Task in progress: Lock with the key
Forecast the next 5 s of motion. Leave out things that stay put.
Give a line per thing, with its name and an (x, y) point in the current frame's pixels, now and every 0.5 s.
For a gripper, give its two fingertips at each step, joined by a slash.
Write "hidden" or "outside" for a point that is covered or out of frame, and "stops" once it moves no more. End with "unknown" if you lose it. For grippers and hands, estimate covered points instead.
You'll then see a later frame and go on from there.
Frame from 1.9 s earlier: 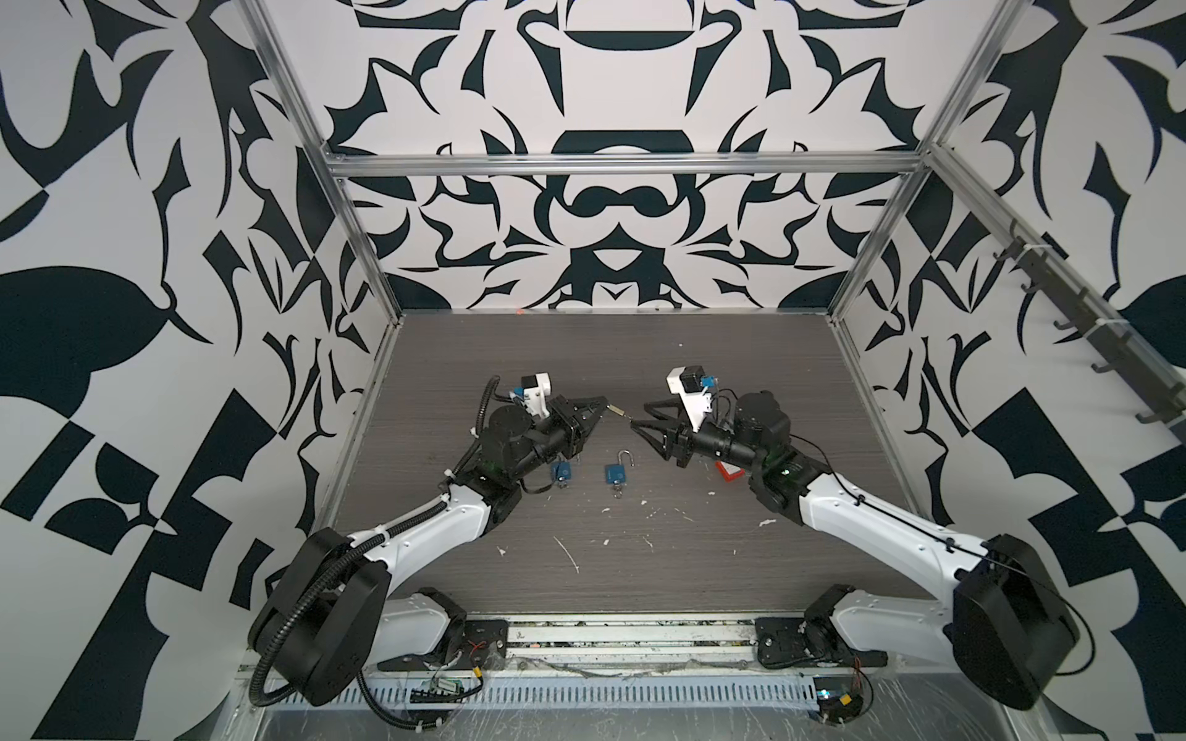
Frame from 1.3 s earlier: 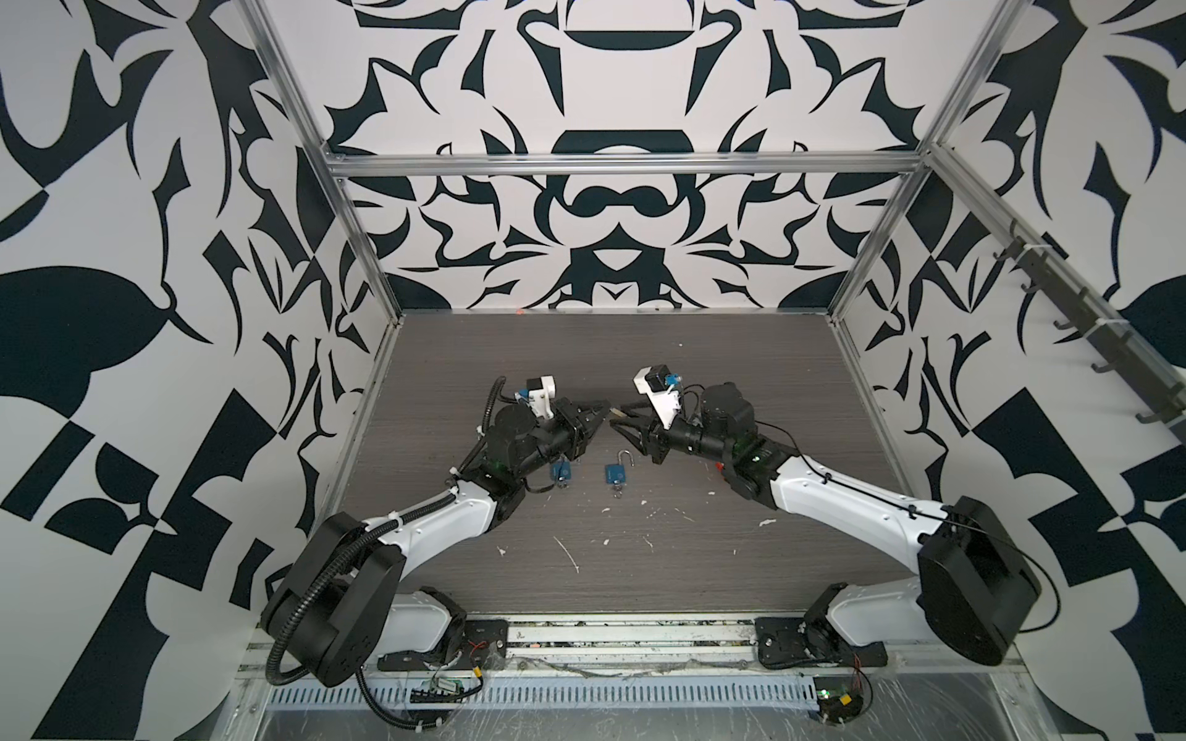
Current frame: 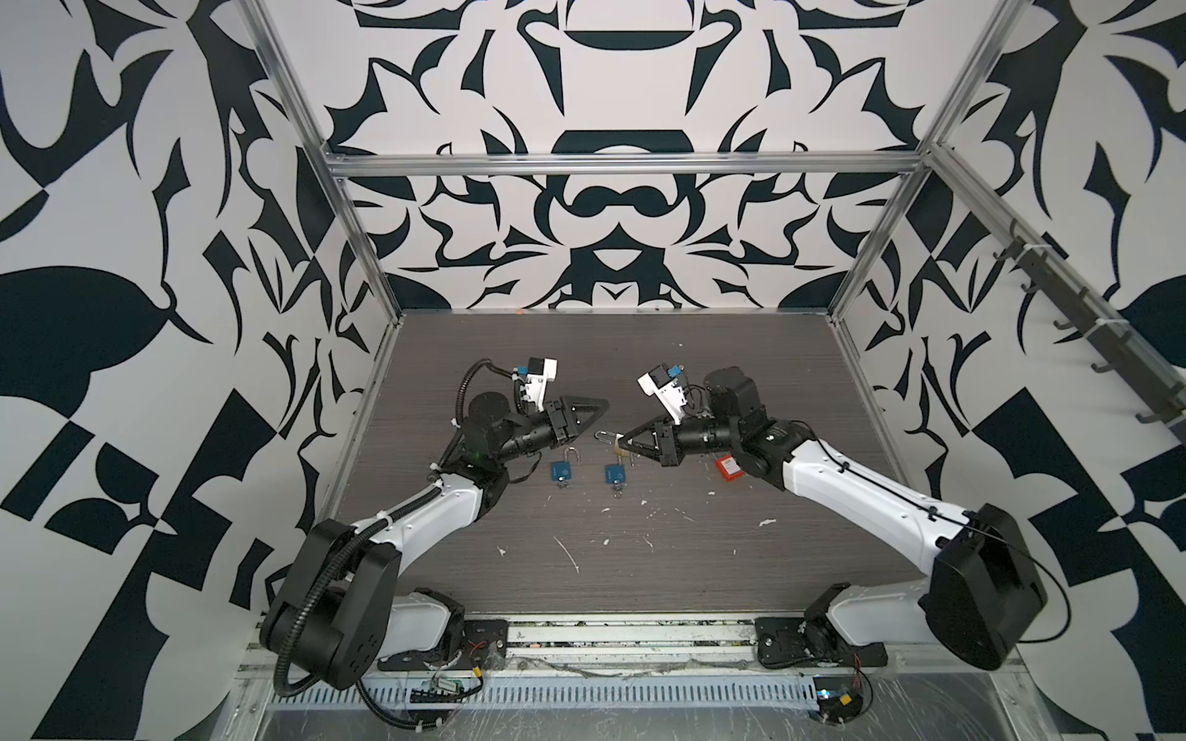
robot's left gripper: (602, 410)/(608, 404) (610, 421)/(612, 419) (613, 422)/(615, 420) (613, 427)/(615, 426) (608, 431)/(613, 429) (608, 433)/(612, 431) (609, 433)/(612, 431) (610, 433)/(611, 432) (609, 428)/(610, 428) (610, 424)/(611, 424) (610, 418)/(611, 417)
robot's right gripper: (621, 441)/(622, 440) (627, 437)/(628, 436) (630, 437)/(631, 436) (633, 419)/(634, 419) (632, 421)/(632, 420) (631, 427)/(631, 427) (628, 432)/(629, 432) (627, 434)/(627, 434) (622, 430)/(622, 430) (620, 426)/(620, 426) (615, 417)/(615, 417)

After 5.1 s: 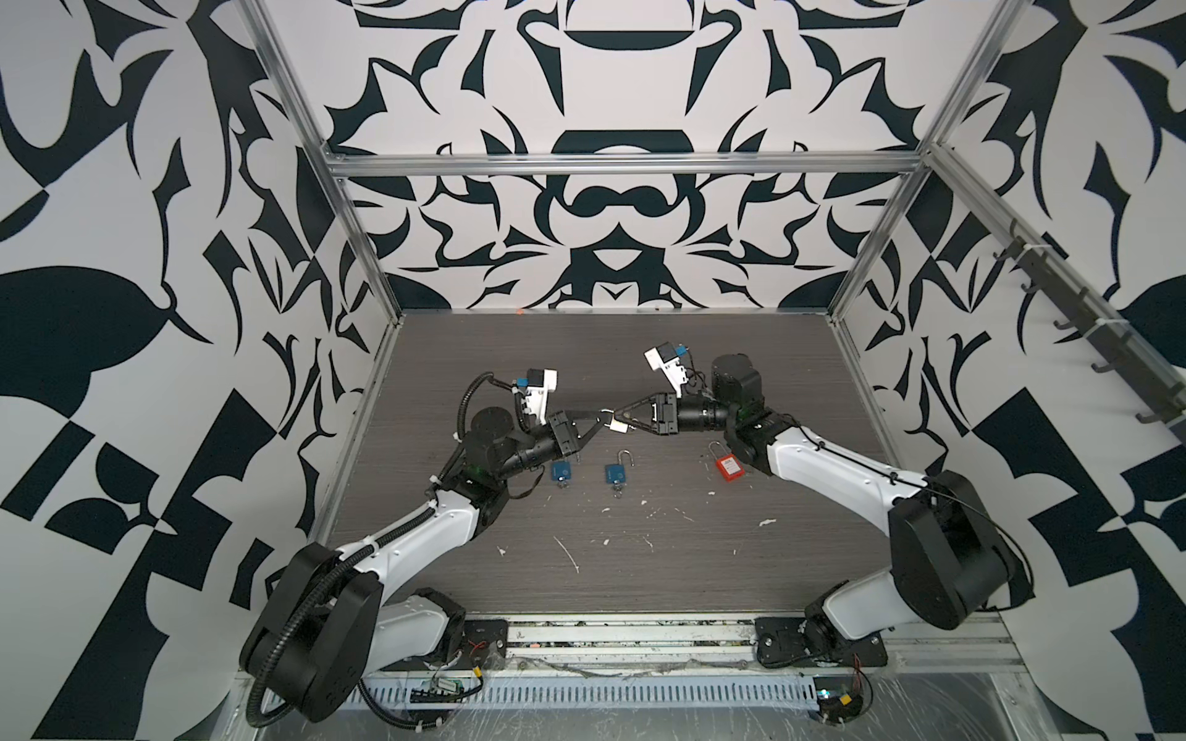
brass padlock: (615, 421) (610, 433) (617, 432) (617, 430) (617, 430) (617, 430) (618, 430) (625, 435) (636, 406) (666, 440) (676, 460)
robot's left gripper: (608, 419)/(609, 419) (600, 429)/(600, 429) (606, 427)/(607, 426) (606, 426)/(607, 425) (607, 426)/(607, 425) (607, 426)/(607, 425) (607, 426)/(607, 425) (611, 430)/(611, 430) (632, 400)/(633, 399) (664, 432)/(665, 433) (674, 449)/(675, 450)
robot's right gripper: (614, 416)/(615, 416) (632, 418)/(634, 420) (633, 419)/(634, 420) (634, 424)/(635, 425) (631, 429)/(632, 430) (629, 432)/(629, 432) (630, 434)/(630, 434) (644, 437)/(644, 437) (683, 441)/(683, 441) (705, 470)/(705, 470) (701, 467)/(701, 467)

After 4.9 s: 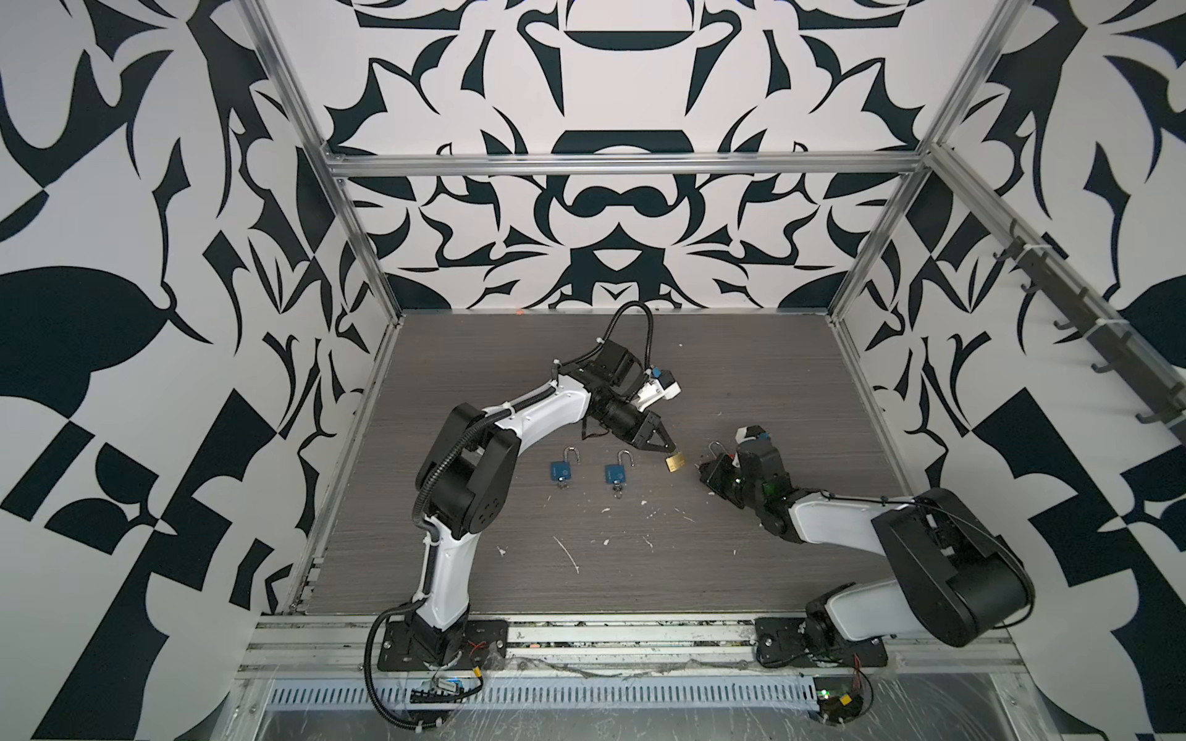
robot's left gripper: (673, 449)/(674, 450) (678, 459)/(679, 460) (680, 458)/(681, 458) (670, 445)/(684, 451) (589, 398)/(629, 405) (531, 461)/(571, 461) (528, 472)/(566, 469) (531, 471)/(568, 468) (533, 471)/(570, 468) (539, 471)/(573, 467) (562, 453)/(590, 448)
robot's right gripper: (702, 468)/(702, 468) (694, 459)/(705, 469) (707, 454)/(719, 463) (690, 459)/(705, 466) (671, 449)/(689, 452) (621, 464)/(644, 461) (604, 473)/(628, 467) (605, 478)/(628, 471) (603, 477)/(622, 471) (614, 477)/(629, 471) (619, 477)/(631, 466)

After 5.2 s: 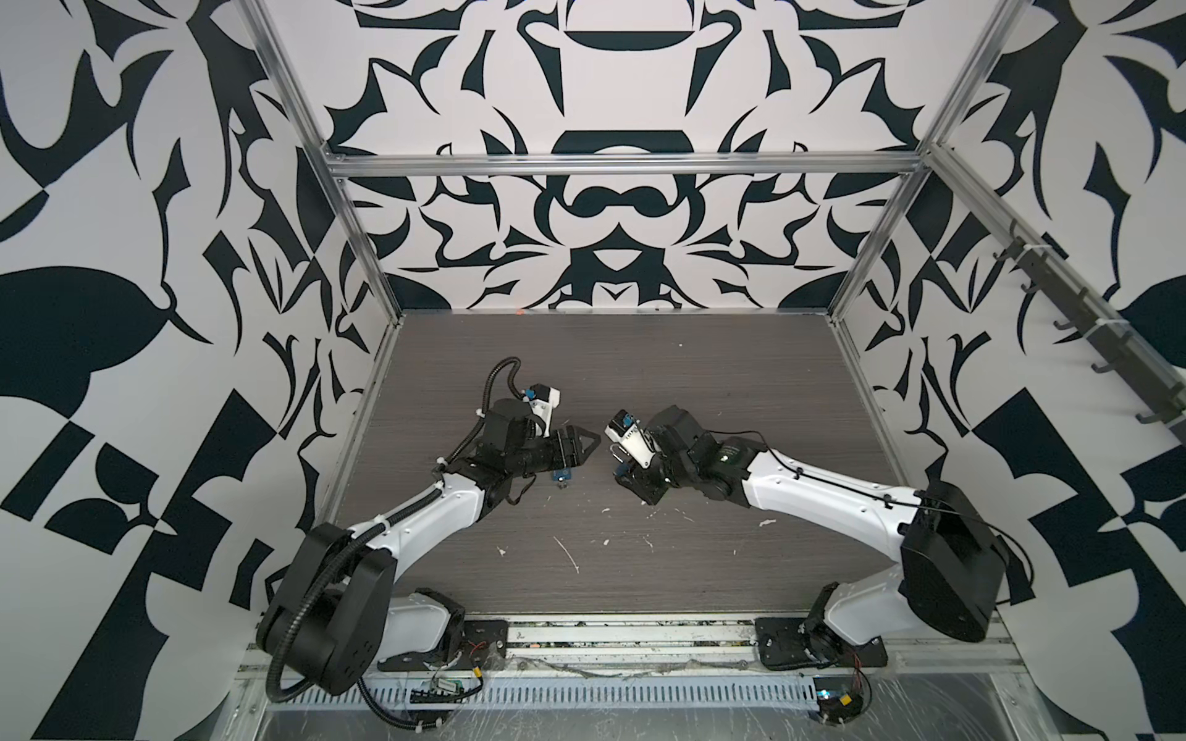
blue padlock: (623, 467) (623, 472) (619, 474) (619, 457) (605, 437) stops
robot's left gripper: (578, 444)/(600, 439) (605, 456)/(619, 453) (617, 458)/(620, 457) (615, 446)/(616, 446) (593, 415)/(594, 414) (595, 418)/(596, 416) (600, 418)/(600, 416) (602, 418)/(602, 416) (592, 419)/(596, 405) (589, 401)/(598, 397) (604, 418)/(611, 418)
robot's right gripper: (619, 478)/(629, 466) (619, 485)/(629, 471) (615, 489)/(624, 474) (628, 448)/(649, 432) (632, 428)/(646, 428) (639, 448)/(649, 438) (621, 448)/(628, 435) (613, 444)/(618, 436) stops

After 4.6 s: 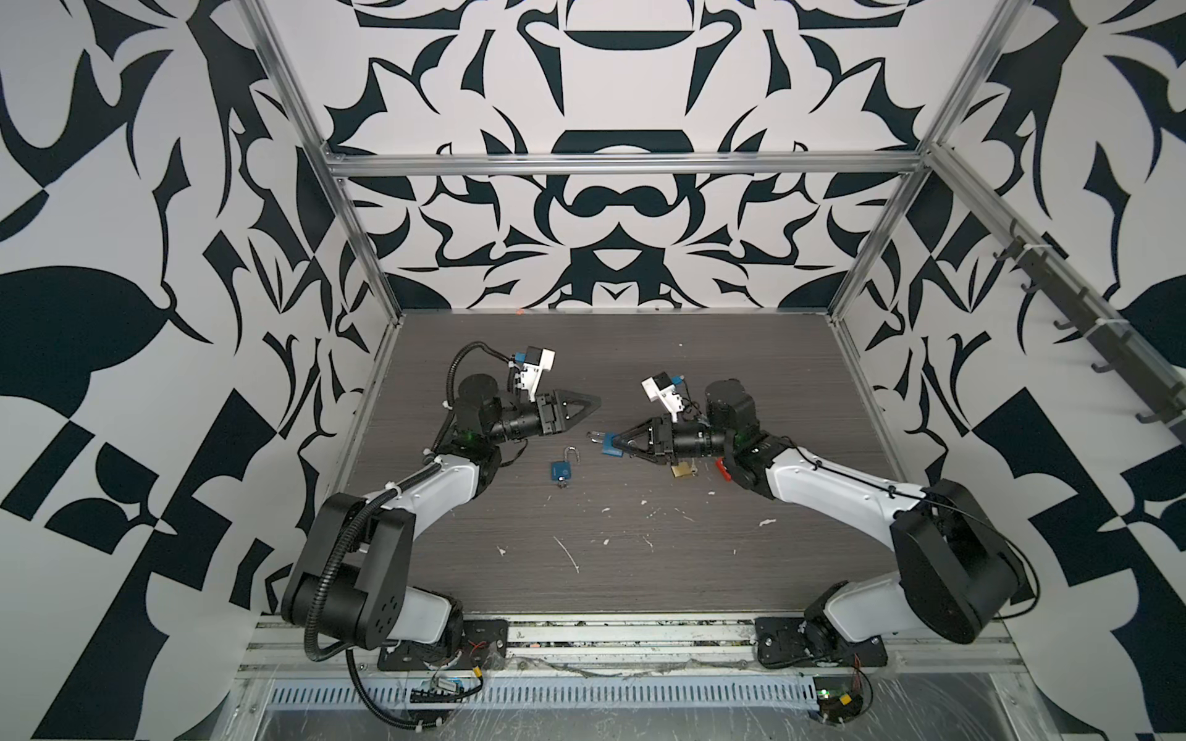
blue padlock: (608, 443) (607, 437) (609, 433) (612, 432) (614, 429) (615, 426) (615, 422) (614, 415) (617, 416) (628, 416) (638, 410)
robot's right gripper: (613, 443)/(615, 444) (608, 435)/(609, 437) (619, 429)/(620, 430) (620, 429)/(621, 430) (622, 427)/(623, 427) (621, 424)/(621, 425) (621, 423)/(621, 424) (617, 419)/(618, 420) (617, 410)/(617, 411) (634, 408)/(636, 410) (644, 405)/(645, 408)

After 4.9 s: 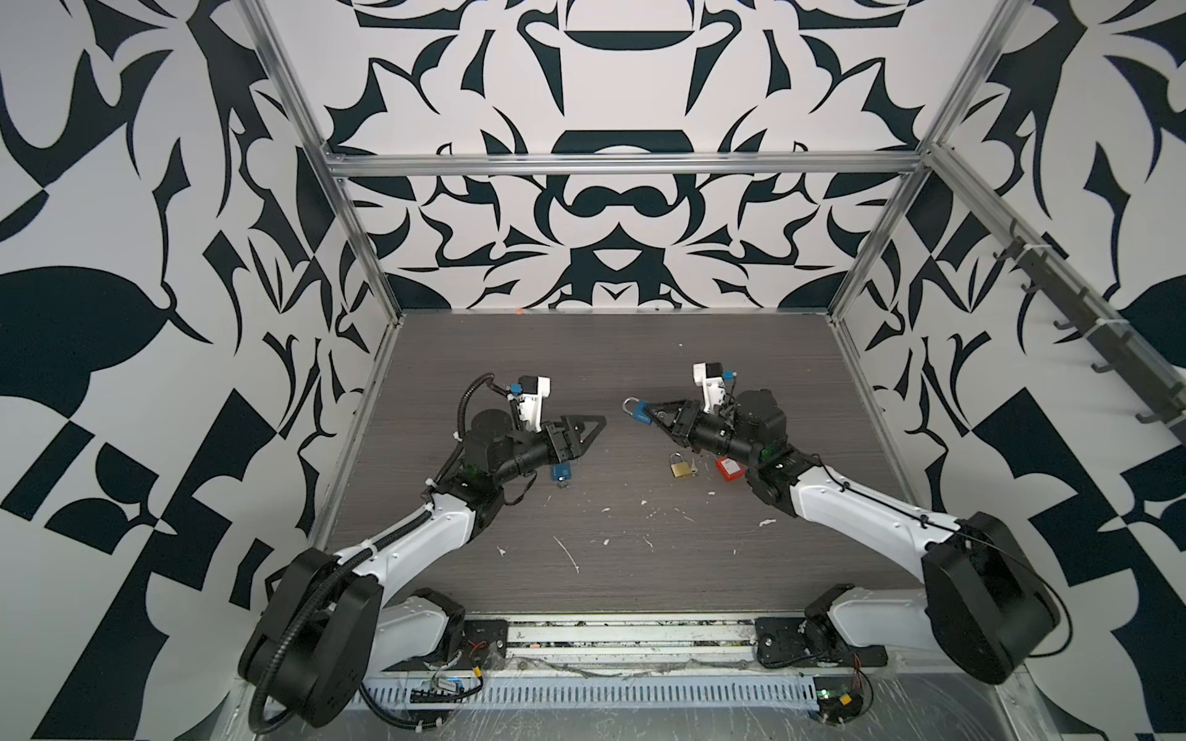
robot's left gripper: (584, 424)/(604, 420) (608, 409)/(613, 403) (622, 406)/(624, 401) stops

